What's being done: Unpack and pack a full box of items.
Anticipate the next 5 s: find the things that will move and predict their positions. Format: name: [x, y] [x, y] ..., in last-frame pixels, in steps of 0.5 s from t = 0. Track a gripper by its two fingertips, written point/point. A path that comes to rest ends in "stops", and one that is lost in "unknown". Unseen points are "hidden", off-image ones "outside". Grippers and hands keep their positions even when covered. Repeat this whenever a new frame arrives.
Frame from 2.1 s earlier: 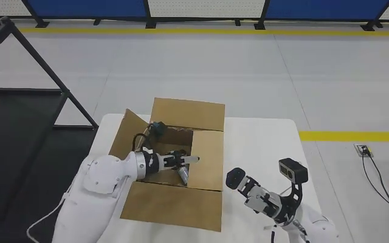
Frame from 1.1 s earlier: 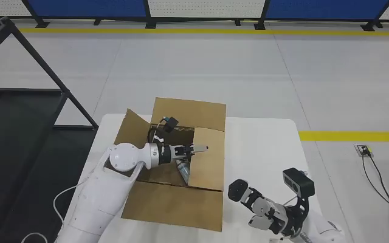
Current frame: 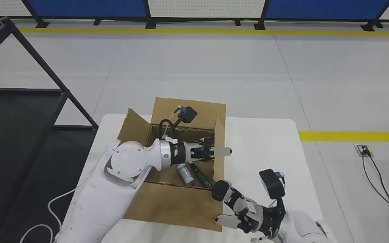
robot's left gripper: [212, 146]/[232, 151] [226, 146]/[249, 153] [228, 143]/[250, 151] [183, 128]/[196, 141] [106, 131]/[99, 144] [107, 152]/[96, 165] [111, 157]/[100, 172] [111, 158]/[100, 173] [85, 152]/[65, 160] [75, 157]/[45, 158] [75, 157]/[45, 158]
robot's right gripper: [218, 223]/[214, 185] [206, 221]/[214, 182] [211, 199]/[228, 174] [232, 177]/[248, 168] [234, 180]/[248, 177] [222, 183]/[238, 181] [218, 186]/[234, 185] [207, 183]/[227, 171] [146, 189]/[178, 166] [133, 169]/[166, 156] [143, 168]/[177, 157]

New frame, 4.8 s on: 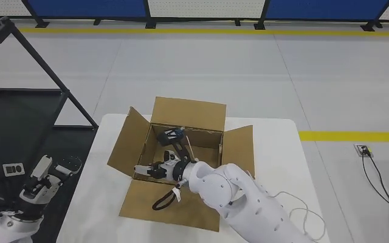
robot's right gripper: [134, 169]/[167, 156] [158, 167]/[193, 157] [159, 168]/[193, 159] [166, 169]/[197, 155] [166, 172]/[195, 157] [170, 173]/[190, 162] [173, 174]/[187, 166] [177, 174]/[187, 169] [167, 163]/[175, 159] [156, 151]/[164, 148] [161, 154]/[170, 150]

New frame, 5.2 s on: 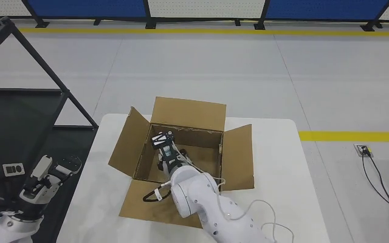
small white bottle: [165, 148] [203, 140] [241, 132] [278, 148] [285, 151] [300, 159] [309, 185] [297, 187] [272, 188] [263, 188] [261, 187]
robot's right gripper: [161, 154]/[170, 150] [161, 139]/[171, 137] [231, 130]/[241, 131] [276, 146]/[285, 149] [276, 146]/[285, 149] [298, 152]/[309, 154] [296, 183]/[307, 183] [291, 184]/[302, 185] [264, 185]/[274, 183] [255, 185]/[264, 183] [254, 183]/[263, 181]

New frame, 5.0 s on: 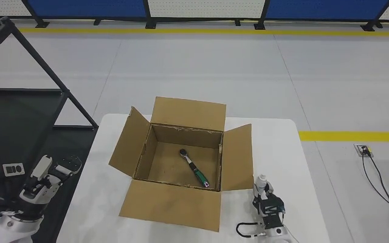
robot's right gripper: [254, 183]/[263, 181] [248, 187]/[272, 182] [256, 193]/[296, 188] [257, 197]/[299, 190] [257, 196]/[300, 190] [220, 188]/[271, 157] [164, 177]/[192, 134] [163, 177]/[192, 135] [163, 164]/[188, 135] [171, 171]/[194, 144] [173, 169]/[199, 149]

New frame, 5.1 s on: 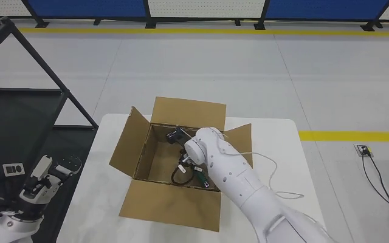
green-handled ratchet wrench: [194, 168] [194, 168] [193, 167] [191, 166] [189, 165] [186, 164] [182, 162] [178, 160] [175, 158] [177, 156] [193, 147]
robot's right gripper: [175, 168]/[201, 149] [181, 167]/[199, 156] [185, 165]/[196, 159] [187, 167]/[193, 163] [185, 163]/[187, 162] [183, 159]/[184, 158] [176, 160]/[178, 159] [170, 158]/[171, 156] [169, 157]/[170, 155] [169, 157]/[170, 155] [183, 143]/[184, 141]

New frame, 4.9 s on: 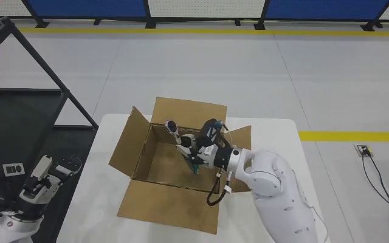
green-handled ratchet wrench: [183, 147] [232, 145] [283, 158] [290, 176] [291, 191] [284, 194] [286, 196] [283, 193] stops
robot's left gripper: [75, 157]/[45, 158] [75, 157]/[45, 158] [75, 157]/[45, 158] [75, 157]/[45, 158] [75, 157]/[45, 158] [75, 157]/[45, 158] [75, 157]/[45, 158] [75, 157]/[45, 158] [75, 157]/[45, 158] [75, 157]/[45, 158] [66, 160]/[36, 160]
robot's right gripper: [177, 145]/[178, 143] [226, 142]/[228, 140] [278, 152]/[279, 151] [287, 168]/[289, 168] [288, 184]/[289, 184] [282, 187]/[284, 187] [283, 189]/[285, 190] [278, 185]/[285, 186] [277, 177]/[290, 179] [264, 173]/[289, 162] [245, 211]/[256, 170]

